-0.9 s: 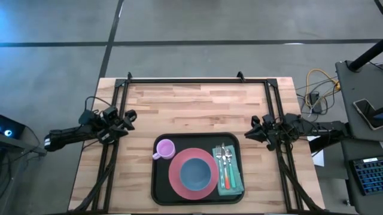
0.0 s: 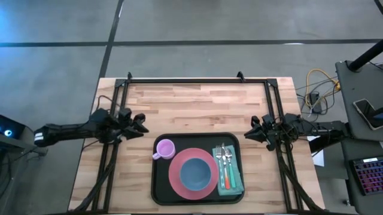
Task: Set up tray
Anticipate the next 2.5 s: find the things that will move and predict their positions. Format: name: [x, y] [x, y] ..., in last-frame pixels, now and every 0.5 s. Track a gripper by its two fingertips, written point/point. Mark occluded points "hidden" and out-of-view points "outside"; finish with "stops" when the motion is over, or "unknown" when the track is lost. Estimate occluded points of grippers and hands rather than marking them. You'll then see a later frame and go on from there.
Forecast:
robot's left gripper: [151, 132]/[148, 135] [158, 136]/[156, 138] [161, 139]/[160, 141] [161, 142]/[161, 144] stops

